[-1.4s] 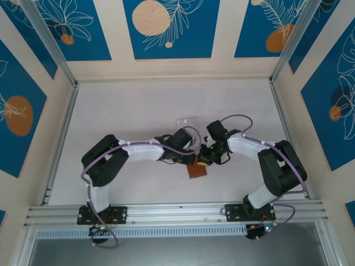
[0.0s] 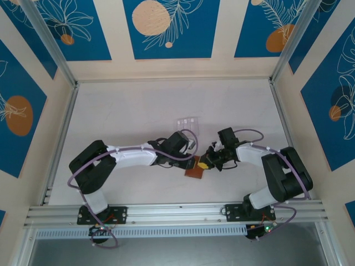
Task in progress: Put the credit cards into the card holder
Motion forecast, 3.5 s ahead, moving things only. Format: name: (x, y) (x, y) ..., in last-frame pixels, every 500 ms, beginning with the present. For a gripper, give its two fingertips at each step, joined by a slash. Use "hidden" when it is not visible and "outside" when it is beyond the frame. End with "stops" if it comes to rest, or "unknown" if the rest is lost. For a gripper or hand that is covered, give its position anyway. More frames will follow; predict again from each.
brown leather card holder: (195, 167) (186, 167) stops
robot's left gripper: (191, 164)/(194, 165) (183, 169)/(184, 169) (182, 170)/(183, 170) (182, 170)/(184, 170) (182, 170)/(184, 170) (182, 170)/(184, 170) (176, 164)/(182, 166) (114, 132)/(135, 129)
robot's right gripper: (199, 165)/(199, 165) (190, 165)/(190, 165) (192, 164)/(193, 165) (191, 165)/(191, 166) (189, 165)/(190, 165) (190, 166)/(190, 166) (185, 157)/(194, 160) (213, 125)/(233, 130)

